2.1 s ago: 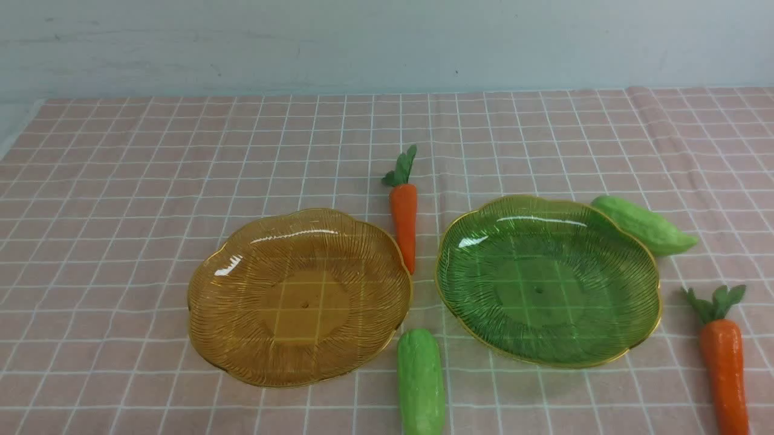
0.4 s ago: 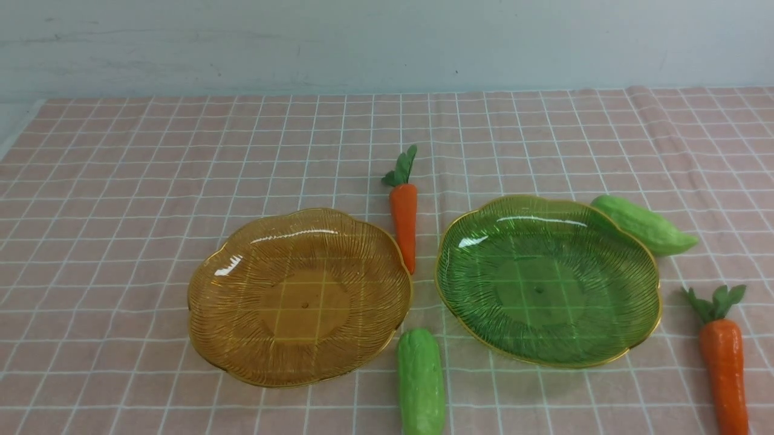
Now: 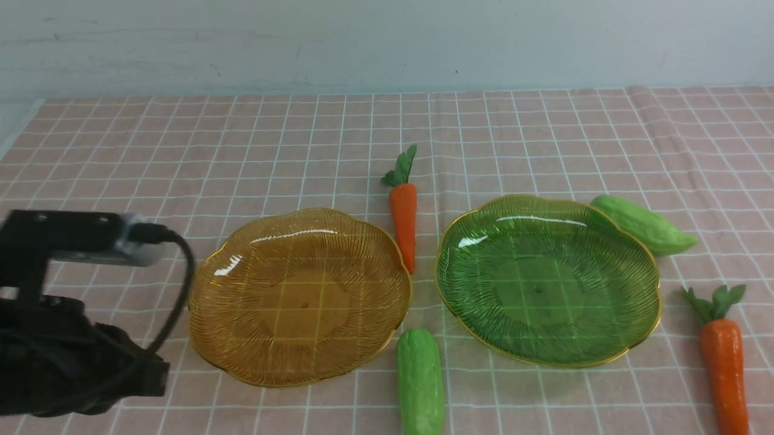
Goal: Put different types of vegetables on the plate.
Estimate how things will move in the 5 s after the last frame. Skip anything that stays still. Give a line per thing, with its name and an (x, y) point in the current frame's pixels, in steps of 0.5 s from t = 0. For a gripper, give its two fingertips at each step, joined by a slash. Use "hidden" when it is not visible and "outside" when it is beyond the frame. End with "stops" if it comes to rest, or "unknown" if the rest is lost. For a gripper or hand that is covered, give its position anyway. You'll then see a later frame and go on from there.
green gourd: (421, 385) (421, 385) (421, 385) hidden (427, 370) (348, 320) (271, 280) (283, 318) stops
orange carrot: (723, 364) (723, 364) (723, 364) (723, 364) (723, 364) (723, 364) (725, 360) (710, 323) (614, 234) (583, 255) (553, 277)
robot's left gripper: (191, 397)/(191, 397) (378, 406)/(386, 410) (388, 424)/outside (410, 425)/outside (413, 387)/(445, 396) (261, 312)/(292, 315) (269, 314)/(304, 321) (265, 267)/(313, 276) (339, 151)/(384, 156) (382, 171)/(421, 177) (396, 211)/(431, 217)
robot's right gripper: outside outside outside outside outside outside (710, 379)/(761, 391) (714, 286)/(743, 293) (577, 245)/(601, 247) (555, 258)/(599, 259) (660, 199)/(713, 193)

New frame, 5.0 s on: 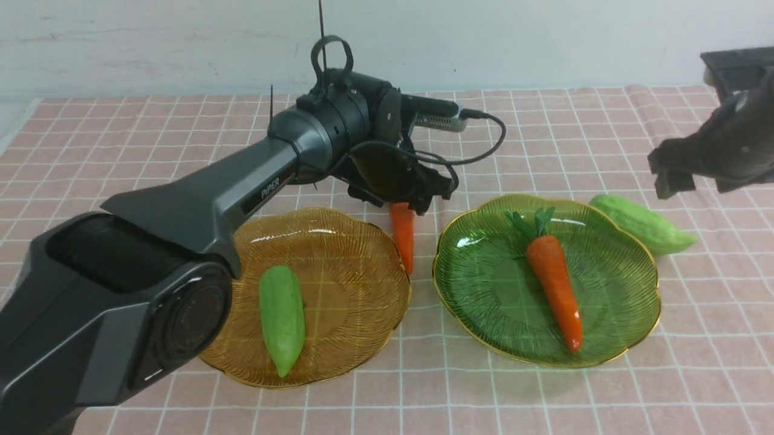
green gourd: (643, 226) (643, 226) (643, 226) (650, 206) (707, 138) (761, 57) (770, 25) (745, 23) (546, 82) (389, 191) (346, 259)
orange carrot: (404, 211) (415, 190) (427, 169) (436, 147) (438, 114) (475, 179) (492, 262) (516, 282) stops
robot's left gripper: (396, 211)/(431, 217) (409, 220)/(427, 223) (442, 170)/(461, 171) (433, 111)/(454, 112) (480, 191)/(503, 196) (491, 253)/(533, 254) (463, 155)/(478, 158) (239, 126)/(239, 126) (9, 298)/(9, 298) outside outside
robot's right gripper: (660, 199)/(713, 193) (636, 227)/(682, 220) (630, 234)/(671, 228) (692, 166)/(724, 163) outside outside (759, 15)/outside (552, 86)/(583, 86) (377, 205)/(407, 202) (345, 251)/(380, 254) (370, 210)/(406, 212)

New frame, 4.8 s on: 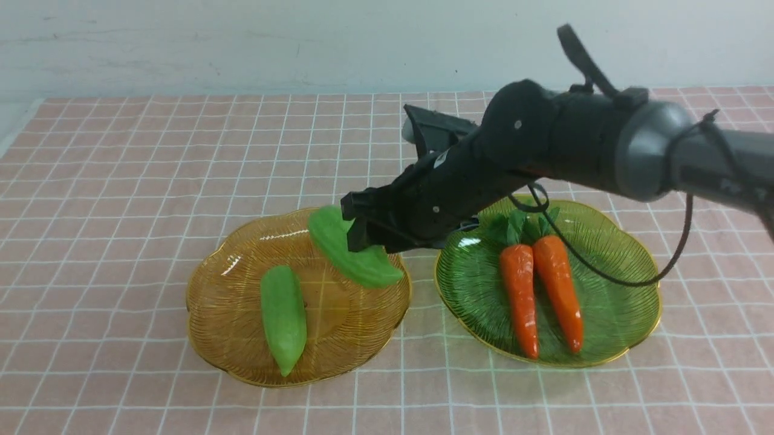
green gourd: (353, 247) (336, 278) stops
robot's right gripper: (337, 249)/(381, 254) (519, 43)/(522, 42) outside outside outside outside outside outside outside outside outside

